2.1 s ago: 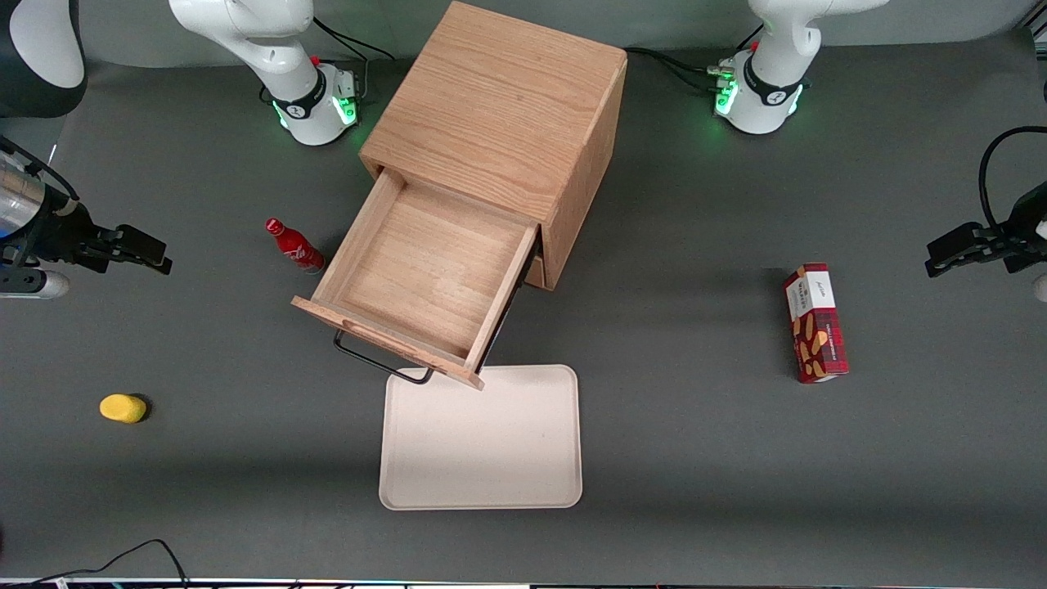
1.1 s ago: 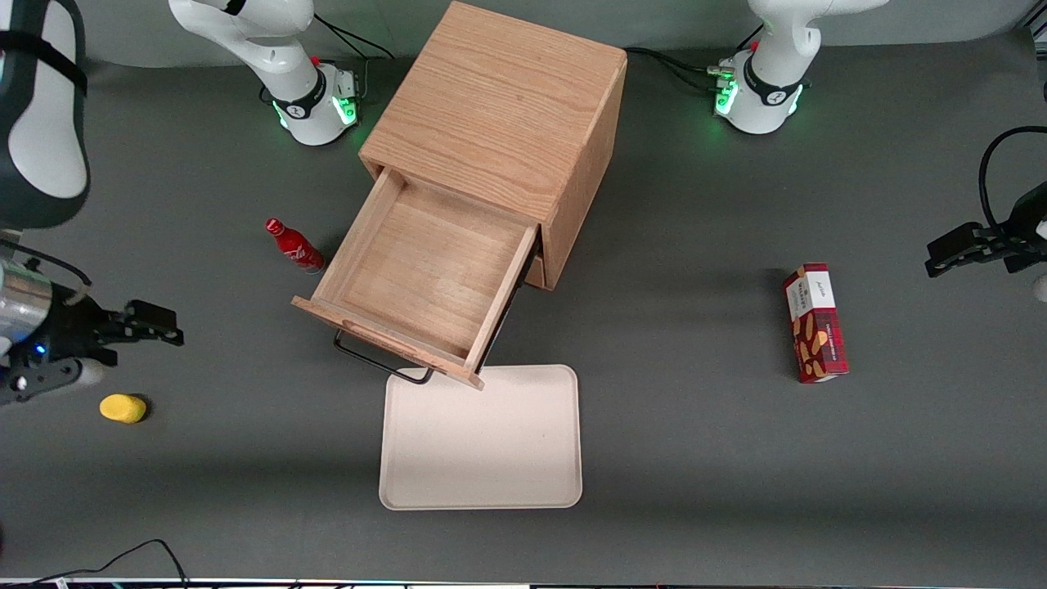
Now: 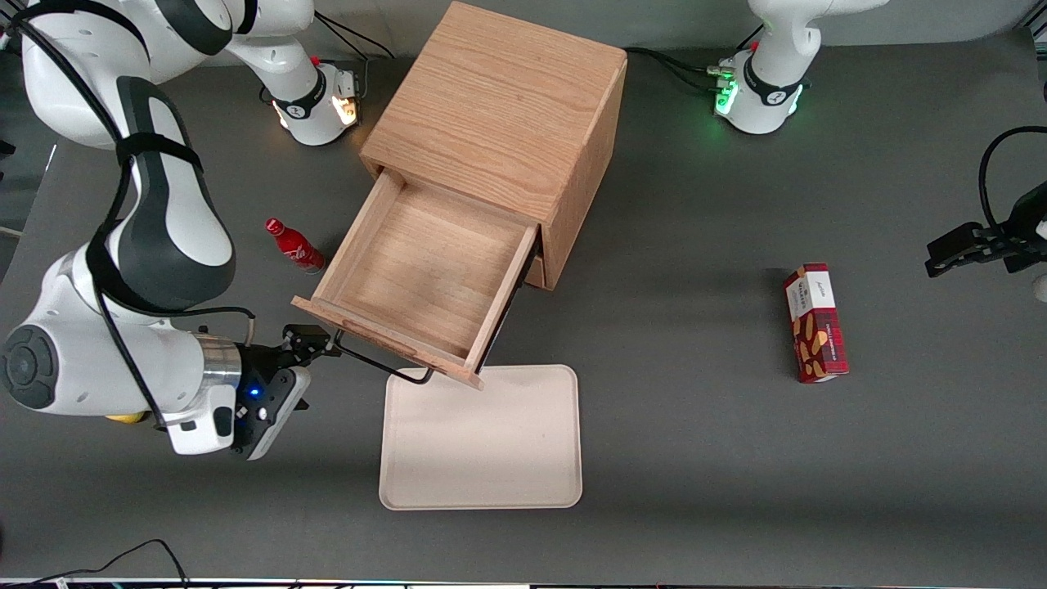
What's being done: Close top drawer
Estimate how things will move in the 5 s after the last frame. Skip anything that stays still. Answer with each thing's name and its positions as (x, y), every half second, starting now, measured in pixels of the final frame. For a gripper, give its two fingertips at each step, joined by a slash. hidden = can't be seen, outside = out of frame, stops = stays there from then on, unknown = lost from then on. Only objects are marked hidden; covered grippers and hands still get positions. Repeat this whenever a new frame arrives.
wooden top drawer: (427, 275) (427, 275) (427, 275) (427, 275) (427, 275) (430, 269) (436, 259) (443, 247) (450, 233) (459, 216) (467, 200)
gripper: (307, 402)/(337, 353) (333, 400)/(360, 353) (343, 401)/(368, 355) (348, 402)/(373, 356) (359, 403)/(384, 358) (367, 403)/(392, 357) (372, 390)/(398, 344) (378, 373)/(403, 327) (382, 353)/(406, 307) (394, 333)/(417, 287) (406, 313)/(429, 268)

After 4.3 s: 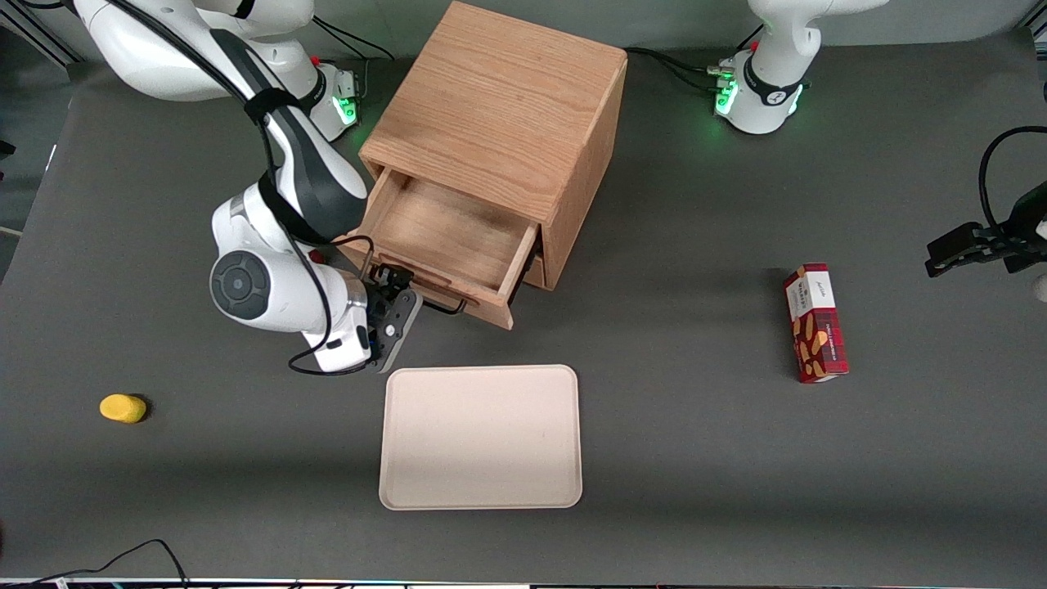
wooden top drawer: (456, 221) (465, 206) (474, 188) (484, 172) stops
gripper: (388, 340)/(412, 294) (402, 319)/(425, 273) (418, 300)/(440, 254) (434, 282)/(455, 236) (437, 275)/(458, 229) (440, 273)/(460, 228) (440, 272)/(461, 226) (436, 265)/(457, 218) (415, 269)/(439, 220) (323, 289)/(362, 245) (186, 276)/(240, 250)

